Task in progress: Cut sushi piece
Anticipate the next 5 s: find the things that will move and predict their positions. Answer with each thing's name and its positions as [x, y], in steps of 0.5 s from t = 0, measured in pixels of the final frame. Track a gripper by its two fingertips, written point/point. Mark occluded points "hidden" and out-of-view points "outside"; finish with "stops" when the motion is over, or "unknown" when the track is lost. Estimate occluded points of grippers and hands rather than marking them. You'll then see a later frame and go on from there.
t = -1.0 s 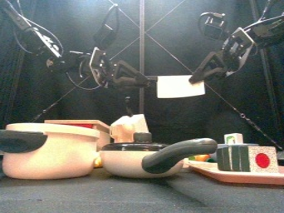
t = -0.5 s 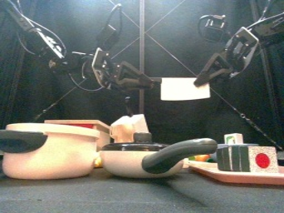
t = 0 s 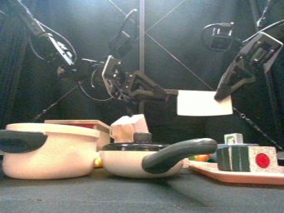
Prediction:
white toy cleaver with dark handle: [199, 102] [203, 110] [208, 118] [210, 124] [212, 127] [214, 131] stops
left gripper: [168, 98]/[167, 95] [171, 106]/[170, 102] [175, 114]/[173, 110] [177, 119]/[176, 115] [178, 122]/[177, 119] [179, 125]/[178, 122] [180, 127]/[178, 123] [179, 128]/[178, 124] [179, 128]/[178, 125] [179, 127]/[178, 124] [179, 125]/[178, 122]
right gripper: [217, 99]/[215, 96] [222, 107]/[220, 104] [228, 115]/[226, 112] [231, 121]/[229, 118] [234, 125]/[231, 122] [237, 129]/[234, 126] stops

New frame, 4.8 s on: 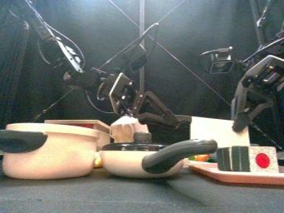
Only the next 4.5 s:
white toy cleaver with dark handle: [213, 131] [214, 131] [215, 132] [214, 133] [213, 133] [214, 133] [215, 133] [215, 139] [214, 148] [212, 153]
toy sushi roll: [247, 159] [247, 159] [247, 159] [247, 159] [247, 159] [247, 159] [249, 160] [252, 159] stops
left gripper: [179, 125]/[178, 122] [180, 126]/[178, 122] [180, 126]/[179, 123] [179, 128]/[178, 125] [178, 129]/[177, 125] [180, 127]/[179, 123] [181, 127]/[180, 124] [182, 133]/[181, 129] [182, 141]/[182, 137] [182, 146]/[182, 142]
right gripper: [236, 130]/[233, 127] [237, 131]/[234, 128] [237, 131]/[235, 128] [236, 133]/[233, 129] [235, 133]/[232, 130] [236, 134]/[234, 131] [238, 134]/[236, 131] [239, 142]/[237, 139] [241, 151]/[238, 148] [243, 157]/[240, 153]

